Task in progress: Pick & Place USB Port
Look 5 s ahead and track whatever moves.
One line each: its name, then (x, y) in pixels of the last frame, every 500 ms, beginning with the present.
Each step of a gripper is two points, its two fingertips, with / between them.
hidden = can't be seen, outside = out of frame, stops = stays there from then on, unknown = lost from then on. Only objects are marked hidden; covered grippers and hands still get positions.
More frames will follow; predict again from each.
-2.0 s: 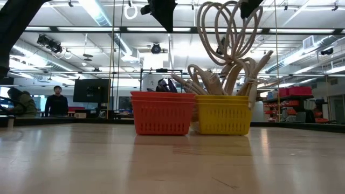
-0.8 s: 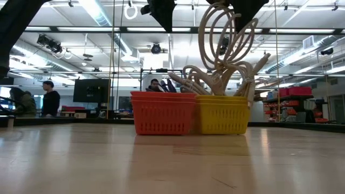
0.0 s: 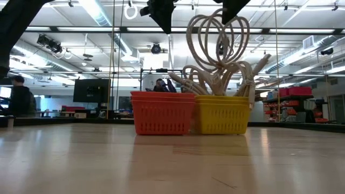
coiled white cable: (218, 54) (217, 55) (220, 56) (223, 60) (221, 63) (214, 69) stops
robot's left gripper: (167, 34)/(169, 34) (168, 34)/(169, 33) (168, 34)/(169, 34) (168, 34)/(169, 34) (168, 34)/(169, 33) (170, 33)/(171, 33) (170, 33)/(171, 33) (154, 33)/(155, 33) (122, 21)/(123, 20) (101, 21)/(101, 20) (94, 58)/(95, 55)
robot's right gripper: (227, 24)/(226, 24) (228, 29)/(228, 29) (239, 31)/(239, 31) (241, 32)/(238, 32) (233, 35)/(231, 35) (225, 32)/(217, 34) (217, 35)/(209, 36) (225, 3)/(224, 9) outside outside/(255, 6) (261, 21)/(256, 35)

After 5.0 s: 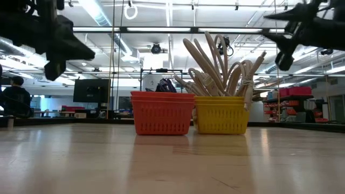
robot's left gripper: (94, 58)/(95, 55) (87, 87)/(88, 85) (78, 95)/(78, 94) (88, 88)/(87, 88) (87, 87)/(87, 87) (87, 87)/(86, 87) (91, 70)/(90, 70) (94, 47)/(94, 46) stops
robot's right gripper: (261, 21)/(256, 35) (264, 57)/(262, 67) (272, 89)/(272, 95) (270, 90)/(268, 92) (268, 91)/(266, 92) (268, 91)/(266, 92) (268, 91)/(266, 91) (267, 59)/(265, 62) (270, 30)/(268, 34) stops

